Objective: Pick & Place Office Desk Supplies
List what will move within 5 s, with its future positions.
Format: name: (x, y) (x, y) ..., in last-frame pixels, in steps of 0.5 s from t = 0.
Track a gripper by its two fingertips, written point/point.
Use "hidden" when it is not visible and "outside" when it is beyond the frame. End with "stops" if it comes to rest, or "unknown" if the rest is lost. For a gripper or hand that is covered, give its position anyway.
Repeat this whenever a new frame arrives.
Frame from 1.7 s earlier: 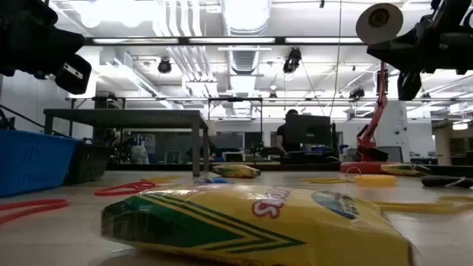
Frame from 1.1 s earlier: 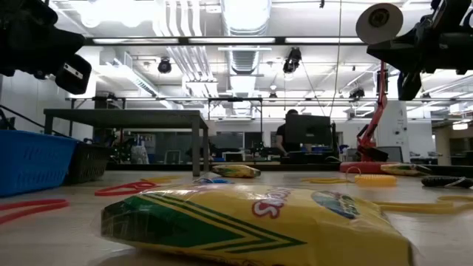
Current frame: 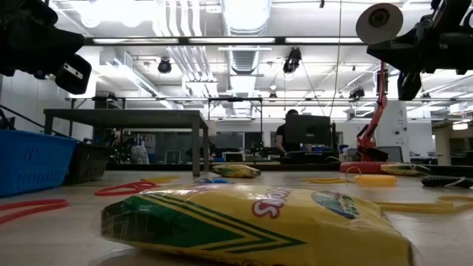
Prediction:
robot's right gripper: (368, 51)/(368, 51) (368, 51)/(368, 51) (367, 48)/(367, 48) (368, 35)/(368, 36) outside (302, 16)/(302, 16) (277, 62)/(277, 62) (266, 105)/(266, 105) (251, 130)/(257, 132) (247, 144)/(259, 147) (247, 169)/(260, 170)

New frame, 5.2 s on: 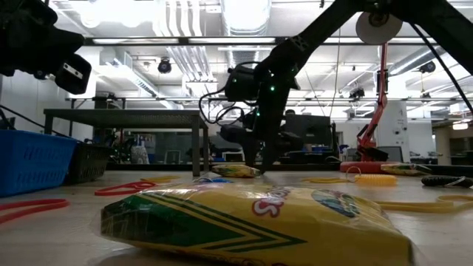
tan rubber band: hidden hidden hidden (248, 157) (256, 97) (264, 49) (220, 55) (177, 61) (134, 67) (117, 75) (117, 60)
robot's right gripper: (248, 175)/(260, 175) (255, 177)/(259, 177) (255, 176)/(255, 176) (251, 149)/(251, 149) (256, 82)/(256, 82) (254, 32)/(254, 32) (242, 19)/(242, 19) (173, 33)/(174, 33) (136, 49)/(136, 49) (122, 53)/(122, 53) (119, 35)/(119, 35)

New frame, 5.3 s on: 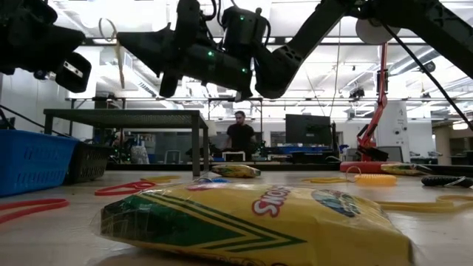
tan rubber band: (116, 50) (115, 54) (116, 55) (116, 57) (116, 58) (116, 63) (114, 64) (113, 67) (107, 69) (107, 71) (108, 75)
robot's left gripper: (82, 37)/(80, 35) (95, 48)/(94, 46) (107, 63)/(103, 50) (114, 77)/(110, 47) (112, 44)/(99, 11) (115, 51)/(106, 20) (116, 55)/(108, 26) (116, 57)/(110, 34) (116, 56)/(110, 33) (115, 54)/(111, 35) (115, 60)/(111, 42)
robot's right gripper: (119, 35)/(119, 35) (119, 36)/(119, 36) (120, 37)/(120, 37) (120, 38)/(120, 38) (120, 39)/(120, 39) (119, 41)/(119, 41) (117, 40)/(117, 40) (116, 46)/(116, 46) (111, 46)/(111, 46) (117, 56)/(117, 56) (120, 57)/(120, 57)

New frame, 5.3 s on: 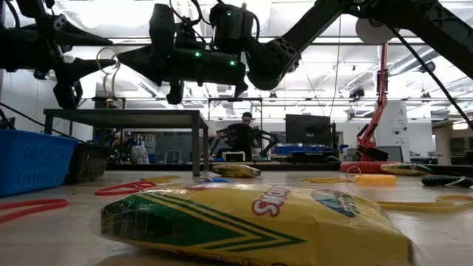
tan rubber band: (109, 77) (109, 77) (110, 77) (112, 78) (90, 75) (68, 72) (67, 68) (48, 112) (32, 132) (22, 137) (22, 138)
robot's left gripper: (115, 61)/(111, 43) (114, 53)/(113, 52) (113, 52)/(113, 52) (113, 52)/(113, 52) (113, 51)/(113, 51) (102, 46)/(102, 46) (84, 53)/(84, 53) (69, 103)/(69, 103) (54, 140)/(54, 140) (46, 147)/(54, 140) (32, 150)/(53, 132)
robot's right gripper: (120, 56)/(120, 56) (120, 56)/(120, 56) (119, 56)/(119, 56) (116, 50)/(117, 54) (116, 42)/(117, 58) (126, 34)/(125, 48) stops

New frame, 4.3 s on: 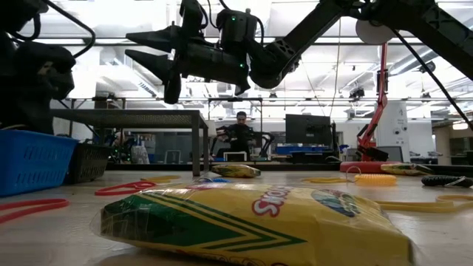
tan rubber band: (22, 137) (22, 138) (22, 139) (32, 136) (31, 140) hidden hidden hidden hidden hidden hidden
robot's left gripper: (49, 144)/(52, 142) (42, 150)/(58, 136) (22, 143)/(43, 123) (49, 143)/(66, 131) (42, 144)/(61, 133) (25, 149)/(49, 140) (89, 109)/(99, 92) (118, 33)/(114, 12) outside outside outside
robot's right gripper: (127, 35)/(126, 48) (127, 35)/(126, 48) (127, 38)/(126, 50) (127, 38)/(126, 50) (127, 38)/(126, 51) (127, 38)/(126, 50) (127, 37)/(126, 49) (134, 33)/(132, 44) (148, 65)/(148, 75) (145, 89)/(150, 97) (147, 130)/(151, 133)

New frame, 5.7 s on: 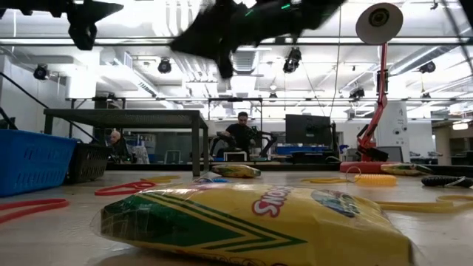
robot's left gripper: (125, 7)/outside (155, 34)/(155, 19) (166, 61)/(169, 45) (152, 90)/(157, 78) (150, 96)/(156, 84) (153, 109)/(164, 101) (172, 120)/(183, 115) (152, 146)/(164, 143) (146, 159)/(157, 158) (151, 152)/(160, 152) (159, 153)/(165, 152)
robot's right gripper: (169, 42)/(171, 47) (253, 26)/(253, 32) (279, 26)/(279, 32) (281, 41)/(281, 46) stops

